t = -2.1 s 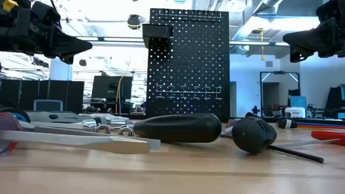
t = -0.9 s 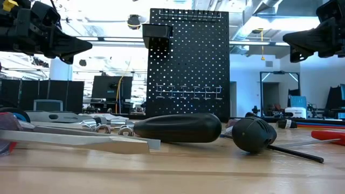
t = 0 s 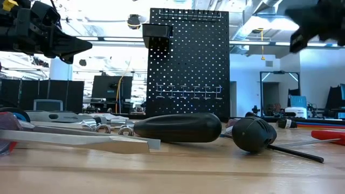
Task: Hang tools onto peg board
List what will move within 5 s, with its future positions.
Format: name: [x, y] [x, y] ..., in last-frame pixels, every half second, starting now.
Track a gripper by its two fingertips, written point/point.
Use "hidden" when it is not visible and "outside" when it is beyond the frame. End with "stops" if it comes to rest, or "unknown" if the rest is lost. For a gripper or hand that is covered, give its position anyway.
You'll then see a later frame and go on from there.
robot's right gripper: [289, 8]/[287, 10] outside [248, 13]/[246, 15] [248, 56]/[239, 68] [228, 86]/[216, 92] [211, 86]/[200, 94] [158, 100]/[154, 104] [168, 119]/[161, 121] [161, 139]/[160, 138] [186, 121]/[187, 121] [213, 81]/[213, 81]

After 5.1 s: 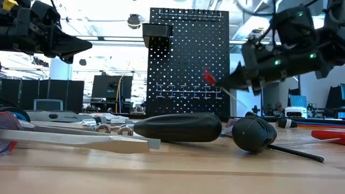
red T-handle hex key: [218, 86] hidden hidden hidden hidden [222, 123] [222, 123] [222, 123] [197, 120] [164, 115] hidden
black round-handled driver: [254, 134] [254, 134] [254, 134] [254, 134] [254, 134] [254, 134] [254, 134] [254, 134] [259, 134] [266, 135] [266, 135]
robot's right gripper: [215, 88]/[215, 88] [221, 121]/[221, 121] [212, 114]/[216, 118] [218, 106]/[208, 104] [223, 129]/[209, 124] [206, 117]/[200, 114] [227, 117]/[215, 115] [230, 129]/[221, 126] [224, 127]/[221, 126] [215, 79]/[215, 78] [186, 100]/[186, 98]

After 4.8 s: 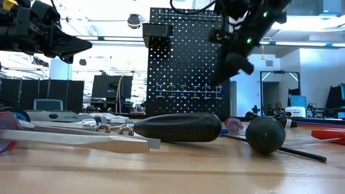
robot's right gripper: [209, 88]/[208, 87] [163, 108]/[167, 104] [164, 111]/[164, 111] [165, 119]/[165, 119] [153, 109]/[153, 108] [138, 118]/[138, 118] [144, 124]/[144, 124] [160, 124]/[160, 123] [175, 96]/[171, 97] [173, 109]/[154, 101] [164, 132]/[149, 126]

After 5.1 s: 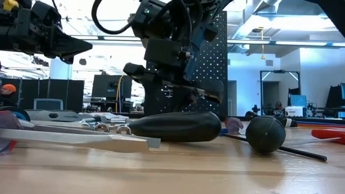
black-handled screwdriver: [175, 127] [178, 127] [177, 127] [177, 127] [176, 127] [181, 126] [150, 129] stops
silver metal tool with rings: [111, 128] [111, 128] [111, 128] [111, 128] [111, 128] [111, 128] [98, 127] stops
robot's right gripper: [164, 136]/[150, 131] [190, 127]/[183, 126] [172, 99]/[162, 98] [153, 110]/[143, 106] [155, 113]/[139, 106] [165, 128]/[142, 116] [161, 145]/[144, 138] [164, 129]/[154, 127] [134, 120]/[124, 117] [157, 125]/[155, 124] [160, 87]/[160, 87]

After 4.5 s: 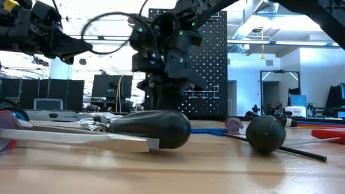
red T-handle hex key: hidden hidden hidden hidden hidden [193, 125] [193, 125] [191, 125] [195, 119] [214, 58] [212, 20]
robot's left gripper: [91, 51]/[90, 50] [91, 51]/[90, 51] [91, 51]/[90, 51] [91, 51]/[90, 50] [91, 51]/[90, 50] [91, 51]/[90, 50] [91, 51]/[90, 50] [91, 51]/[90, 50] [91, 51]/[90, 50] [92, 42]/[92, 42] [101, 39]/[99, 38]
robot's right gripper: [157, 125]/[155, 124] [160, 87]/[160, 87] [172, 77]/[169, 80] [147, 108]/[152, 113] [156, 138]/[153, 133] [185, 107]/[179, 103] [196, 115]/[198, 111] [193, 134]/[196, 132] [207, 128]/[207, 127] [220, 57]/[217, 64] [224, 5]/[218, 16]

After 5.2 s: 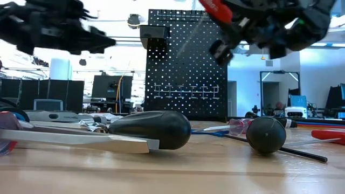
red T-handle hex key: [208, 17] [183, 28] [181, 30] [181, 32] [180, 36] [178, 40] [177, 45] stops
robot's left gripper: [118, 46]/[113, 45] [162, 62]/[149, 62] [171, 63]/[166, 61] [166, 60]/[166, 60] [168, 64]/[168, 64] [169, 60]/[169, 60] [168, 64]/[168, 64] stops
robot's right gripper: [216, 2]/[209, 13] [195, 19]/[187, 30] [191, 21]/[184, 32] [189, 25]/[180, 39] [198, 47]/[192, 58] [198, 53]/[198, 50] [189, 35]/[192, 25] [191, 57]/[196, 46] [185, 56]/[195, 43] [179, 57]/[188, 46] [176, 54]/[181, 47]

